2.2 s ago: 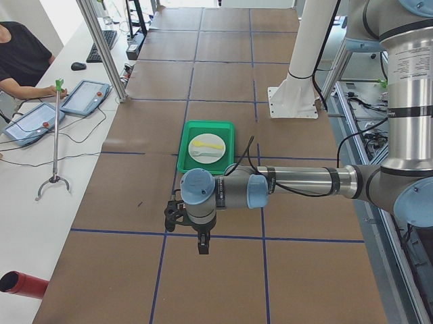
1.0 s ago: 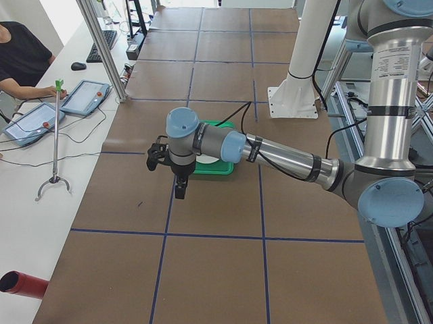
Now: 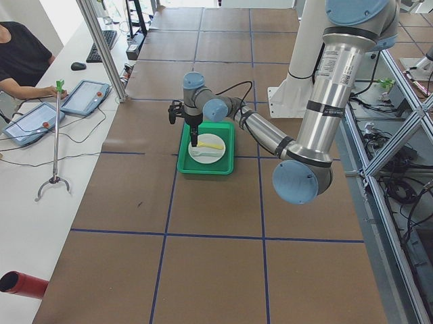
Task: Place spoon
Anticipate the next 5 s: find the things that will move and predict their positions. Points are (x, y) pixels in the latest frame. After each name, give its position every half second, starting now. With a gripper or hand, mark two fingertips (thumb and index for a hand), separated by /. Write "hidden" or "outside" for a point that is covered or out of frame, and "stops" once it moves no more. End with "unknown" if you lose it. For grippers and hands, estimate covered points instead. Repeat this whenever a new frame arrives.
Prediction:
yellow plastic spoon: (207, 145) (207, 145) (207, 145) (207, 145) (207, 145) (207, 145) (207, 140) (206, 133) (205, 126) (207, 127) (209, 128)
robot's left gripper: (195, 147)/(195, 133) (202, 149)/(202, 136) (206, 149)/(206, 138) (206, 149)/(206, 141) (206, 149)/(206, 142) (206, 147)/(207, 144) (206, 141)/(206, 138) (206, 131)/(206, 128) (205, 128)/(205, 126) (209, 131)/(209, 129) (210, 131)/(210, 129)

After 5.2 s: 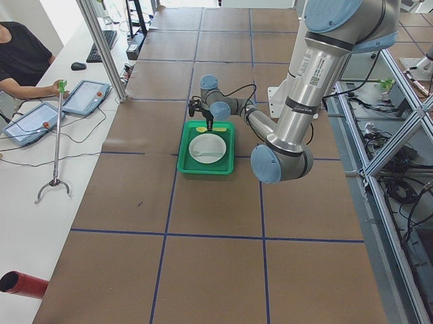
human hand: (61, 82)/(67, 90) (61, 82)/(67, 88) (60, 81)/(66, 85) (60, 80)/(66, 82) stops
robot's left gripper: (210, 131)/(210, 129) (209, 130)/(209, 122) (198, 116)/(199, 107) (172, 119)/(177, 105) (149, 166)/(161, 150) (188, 235)/(193, 211) (208, 248)/(210, 223) (208, 249)/(211, 223) (207, 247)/(210, 222) stops

